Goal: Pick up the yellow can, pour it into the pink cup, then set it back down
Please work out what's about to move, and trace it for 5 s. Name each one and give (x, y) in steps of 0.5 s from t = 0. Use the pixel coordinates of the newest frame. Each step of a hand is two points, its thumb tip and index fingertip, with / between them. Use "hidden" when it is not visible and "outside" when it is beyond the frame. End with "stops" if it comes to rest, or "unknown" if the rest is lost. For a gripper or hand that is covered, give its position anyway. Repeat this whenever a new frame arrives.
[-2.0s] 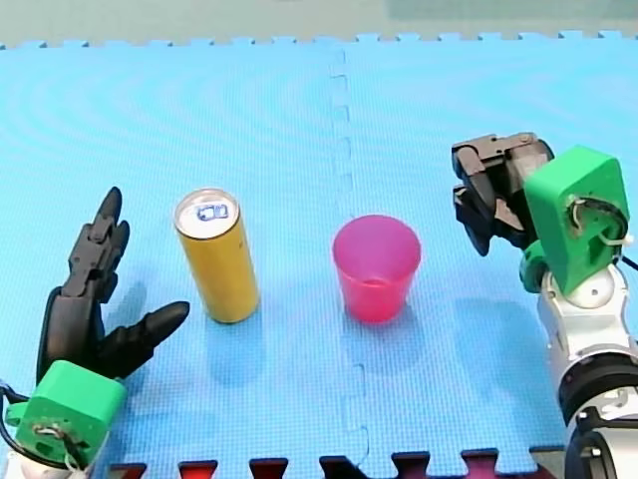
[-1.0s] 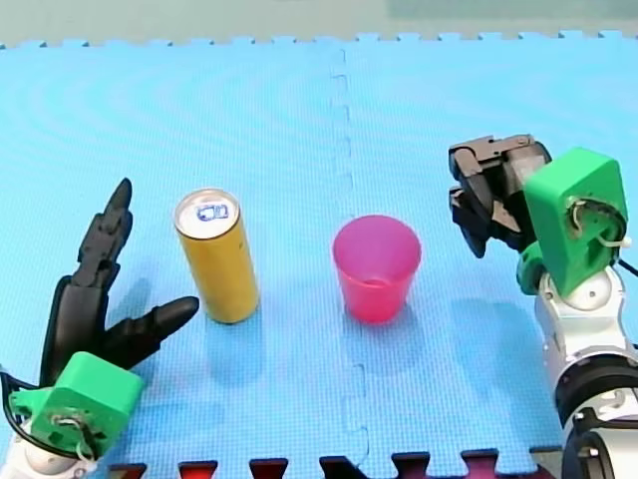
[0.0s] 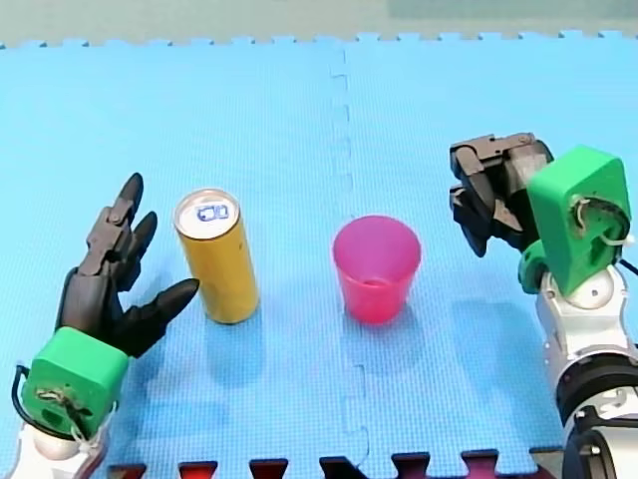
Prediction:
left hand: (196, 283)/(138, 176) (201, 275)/(151, 167) (207, 275)/(161, 166) (213, 281)/(173, 173) (221, 289)/(180, 175) (228, 289)/(177, 170) (232, 287)/(174, 165) (235, 288)/(173, 164) (237, 290)/(176, 165) (240, 294)/(185, 168) (246, 288)/(198, 166)
right hand: (480, 254)/(491, 218) (483, 253)/(494, 216) (485, 252)/(496, 215) (488, 252)/(499, 215) (492, 252)/(502, 215) stops

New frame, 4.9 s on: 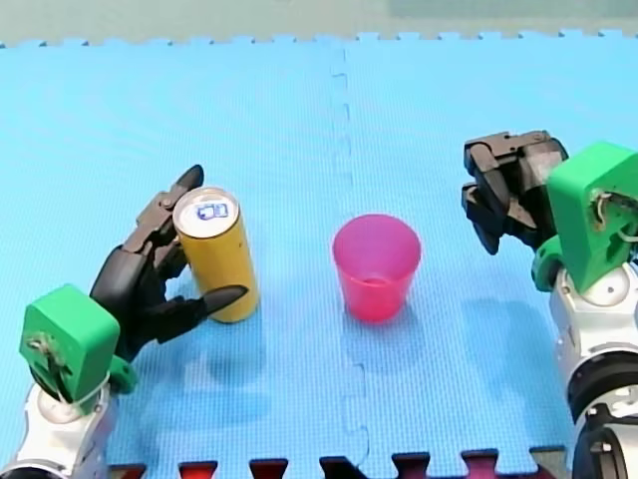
yellow can: (218, 256) (218, 256) (220, 256) (222, 256) (221, 255) (218, 255) (218, 255) (219, 255) (218, 255) (225, 233) (226, 233)
left hand: (246, 289)/(198, 167) (247, 278)/(199, 159) (254, 274)/(207, 154) (261, 276)/(214, 155) (256, 273)/(210, 155) (248, 267)/(201, 153) (248, 267)/(204, 153) (257, 263)/(217, 149) (261, 257)/(220, 150) (262, 245)/(219, 156) (262, 248)/(219, 155)
right hand: (493, 252)/(505, 214) (493, 253)/(505, 214) (494, 255)/(507, 217) (494, 255)/(508, 218) (495, 256)/(509, 218) (498, 256)/(512, 219) stops

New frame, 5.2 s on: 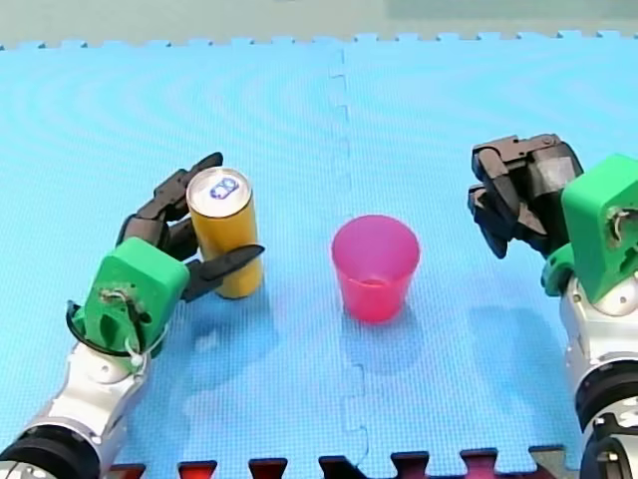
yellow can: (226, 234) (220, 225) (212, 214) (210, 171) (230, 137) (257, 133) (279, 123) (296, 130) (300, 134) (298, 140) (297, 141)
left hand: (262, 249)/(219, 155) (258, 243)/(216, 147) (250, 238)/(210, 139) (253, 198)/(210, 95) (272, 169)/(234, 62) (295, 174)/(270, 65) (316, 167)/(298, 55) (328, 174)/(323, 65) (320, 180)/(333, 74) (311, 184)/(336, 82) (308, 184)/(338, 83)
right hand: (501, 256)/(516, 220) (500, 256)/(514, 220) (500, 258)/(514, 221) (499, 259)/(513, 222) (496, 259)/(511, 222) (493, 260)/(508, 222) (492, 260)/(506, 222) (491, 260)/(505, 223) (488, 260)/(503, 223) (486, 261)/(503, 223) (483, 263)/(503, 224)

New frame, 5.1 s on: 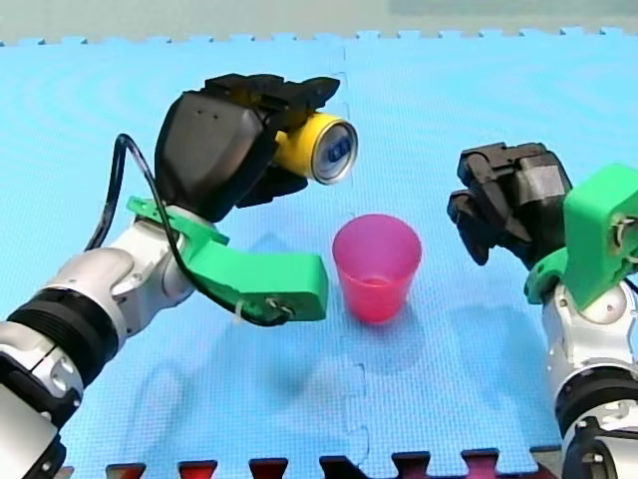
yellow can: (297, 142) (301, 139) (300, 139) (273, 141) (244, 150) (228, 180) (223, 198) (208, 216) (193, 234) (187, 239) (191, 244)
left hand: (307, 184)/(338, 83) (310, 182)/(340, 100) (308, 182)/(337, 102) (293, 182)/(300, 91) (277, 188)/(259, 88) (268, 209)/(237, 117) (261, 218)/(227, 130) (244, 233)/(210, 149) (228, 247)/(190, 167) (225, 256)/(186, 172) (230, 261)/(191, 178)
right hand: (482, 263)/(503, 225) (482, 263)/(512, 223) (485, 261)/(513, 222) (489, 259)/(512, 222) (491, 259)/(512, 221) (492, 258)/(513, 221) (493, 259)/(514, 221) (495, 259)/(516, 221) (497, 258)/(517, 221) (507, 259)/(525, 222) (512, 259)/(529, 222)

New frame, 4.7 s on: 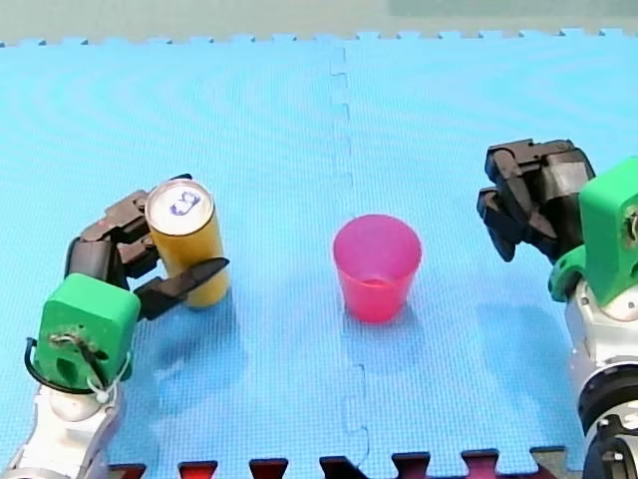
yellow can: (188, 242) (193, 245) (194, 245) (197, 248) (201, 247) stops
left hand: (227, 261)/(189, 177) (231, 261)/(192, 179) (229, 256)/(184, 185) (231, 260)/(189, 185) (237, 272)/(185, 187) (241, 286)/(179, 180) (238, 286)/(173, 178) (221, 272)/(156, 176) (194, 267)/(135, 181) (190, 305)/(141, 213) (188, 324)/(150, 227)
right hand: (508, 259)/(526, 222) (514, 259)/(531, 222) (525, 256)/(540, 219) (528, 254)/(541, 217) (527, 254)/(540, 217) (528, 252)/(541, 214) (529, 251)/(542, 214) (536, 250)/(549, 213) (541, 250)/(554, 212) (540, 249)/(554, 212) (536, 249)/(549, 212)

